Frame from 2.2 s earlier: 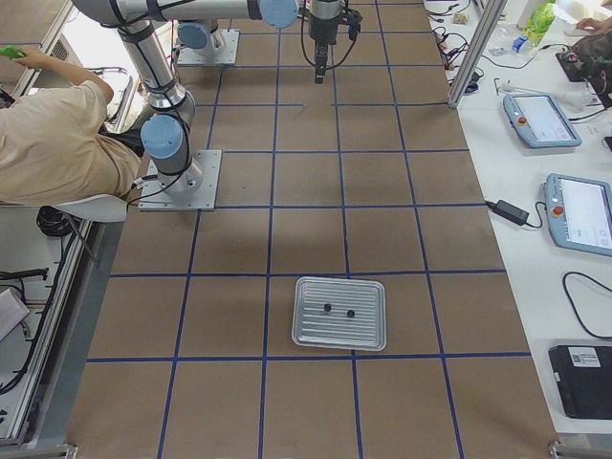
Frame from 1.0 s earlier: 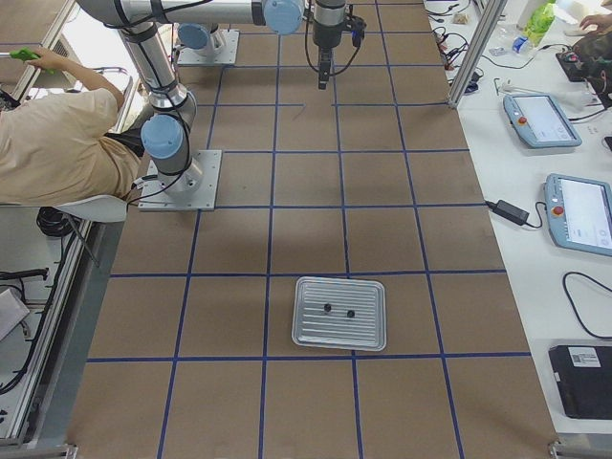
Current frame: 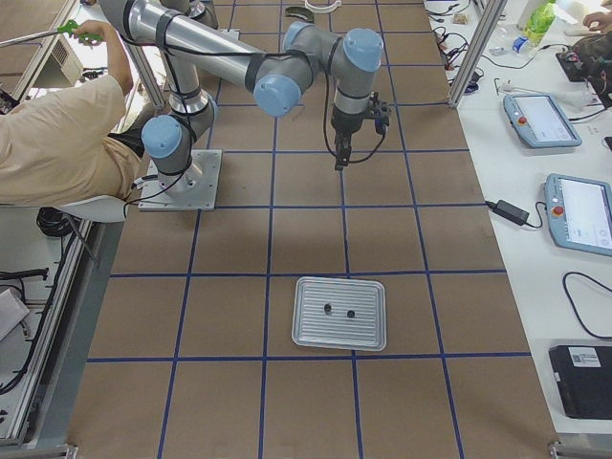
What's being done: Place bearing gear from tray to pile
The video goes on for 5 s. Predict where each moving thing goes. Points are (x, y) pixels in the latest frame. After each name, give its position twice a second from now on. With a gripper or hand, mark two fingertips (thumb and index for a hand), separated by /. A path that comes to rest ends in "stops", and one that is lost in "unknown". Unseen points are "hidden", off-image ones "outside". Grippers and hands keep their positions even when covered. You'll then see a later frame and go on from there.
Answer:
small black bearing gear: (327, 308) (327, 308) (327, 308) (328, 309) (329, 310) (329, 311) (330, 312) (330, 313) (331, 313) (335, 290) (343, 242)
hand on the left: (78, 34)/(73, 33) (79, 37)/(73, 36) (80, 40)/(74, 38) (66, 44)/(61, 40) (39, 48)/(37, 43) (13, 53)/(12, 45) (12, 57)/(13, 48) (36, 61)/(38, 53) (59, 64)/(62, 57) (76, 72)/(81, 65) (88, 84)/(93, 77)
robot's right gripper: (339, 147)/(339, 172) (343, 208)/(346, 235) (339, 254)/(341, 282) (332, 279)/(333, 308) (332, 287)/(332, 313) (331, 291)/(331, 314) (329, 293)/(329, 314) (328, 296)/(328, 314) (328, 301)/(328, 309) (327, 291)/(327, 299) (340, 245)/(340, 252)

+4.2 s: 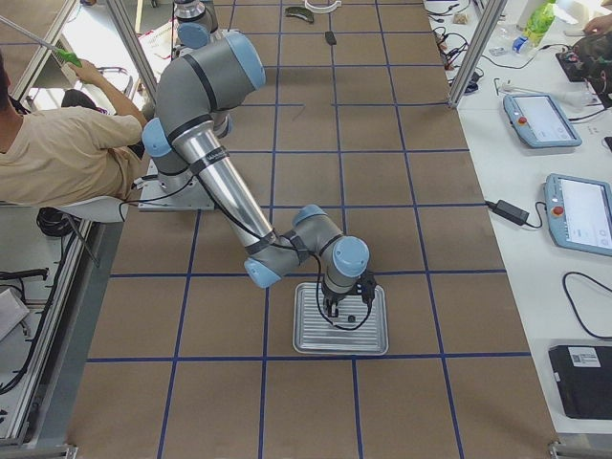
small black bearing gear: (331, 314) (339, 266) (348, 219) (350, 171) (337, 121) (330, 102) (325, 101) (320, 101) (317, 100) hidden hidden
hand on the left: (71, 66)/(75, 59) (82, 78)/(87, 71) (93, 90)/(100, 83) (100, 96)/(107, 89) (97, 85)/(102, 78) (95, 79)/(99, 72) (93, 74)/(99, 67) (90, 69)/(98, 63) (88, 69)/(98, 64) (84, 78)/(100, 78) (86, 81)/(104, 84)
robot's left gripper: outside outside outside outside outside outside outside outside (312, 17)/(314, 30) (309, 52)/(311, 65) (311, 75)/(312, 88)
robot's right gripper: (327, 299)/(327, 307) (331, 273)/(331, 281) (350, 214)/(349, 221) (353, 153)/(352, 159) (341, 109)/(339, 114) (327, 98)/(325, 102) (319, 96)/(317, 100) (324, 89)/(319, 101) (343, 106)/(339, 121) (356, 140)/(356, 160) (357, 191)/(361, 215)

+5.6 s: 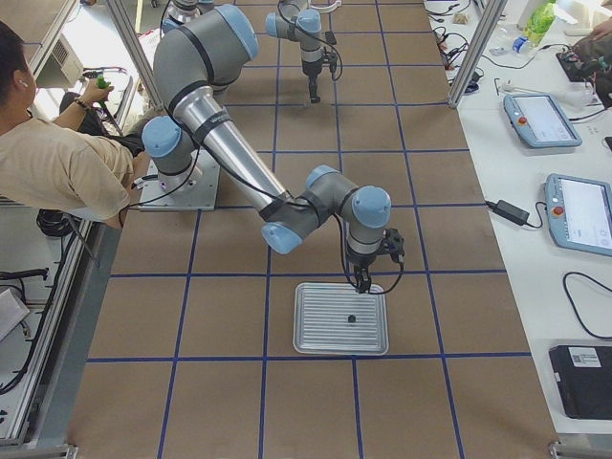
small black bearing gear: (317, 100) (317, 102) (318, 103) (319, 101) (320, 97) (324, 76) (328, 52) hidden hidden hidden hidden
small black bearing gear: (351, 318) (351, 318) (352, 322) (356, 330) (356, 330) (359, 306) (362, 280) (352, 213) (342, 145) (330, 108) (317, 97)
robot's left gripper: (314, 88)/(314, 101) (317, 90)/(317, 104) (319, 92)/(319, 104) (320, 95)/(320, 103) (321, 94)/(321, 98) (329, 73)/(329, 77) (329, 49)/(329, 53) (320, 38)/(320, 42) (316, 29)/(316, 33) (316, 28)/(316, 32) (320, 22)/(320, 35)
robot's right gripper: (354, 263)/(360, 291) (351, 293)/(354, 320) (351, 306)/(353, 329) (351, 310)/(352, 331) (351, 315)/(351, 325) (350, 310)/(350, 317) (357, 270)/(357, 278) (357, 197)/(357, 204) (342, 136)/(341, 141) (331, 103)/(329, 107) (318, 93)/(316, 96)

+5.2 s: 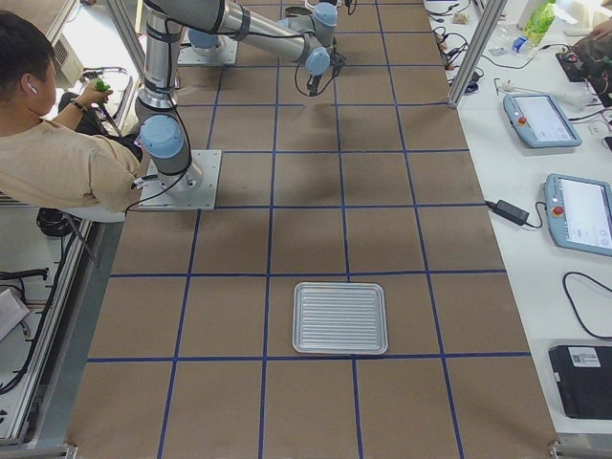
robot's left gripper: (323, 20)/(324, 34) (334, 10)/(335, 24) outside/(334, 2) outside outside (325, 18)/(327, 31) (316, 64)/(320, 77) (313, 79)/(315, 93) (308, 83)/(310, 97) (311, 85)/(313, 99) (311, 89)/(312, 99)
robot's right gripper: (314, 91)/(312, 94) (311, 90)/(309, 94) (319, 84)/(314, 98) (332, 86)/(331, 103) (336, 94)/(336, 112) (334, 79)/(336, 98) (334, 74)/(336, 93) (332, 72)/(334, 91) stops

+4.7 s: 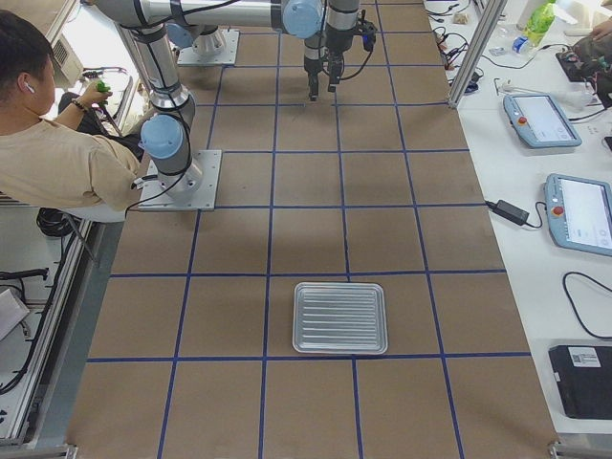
robot's left gripper: (311, 86)/(313, 99) (311, 91)/(312, 98) (313, 91)/(314, 94) (319, 74)/(320, 78) (315, 51)/(316, 55) (315, 32)/(315, 35) (317, 23)/(317, 26) (317, 22)/(316, 26) (318, 14)/(315, 25) (322, 5)/(320, 16) outside/(324, 2)

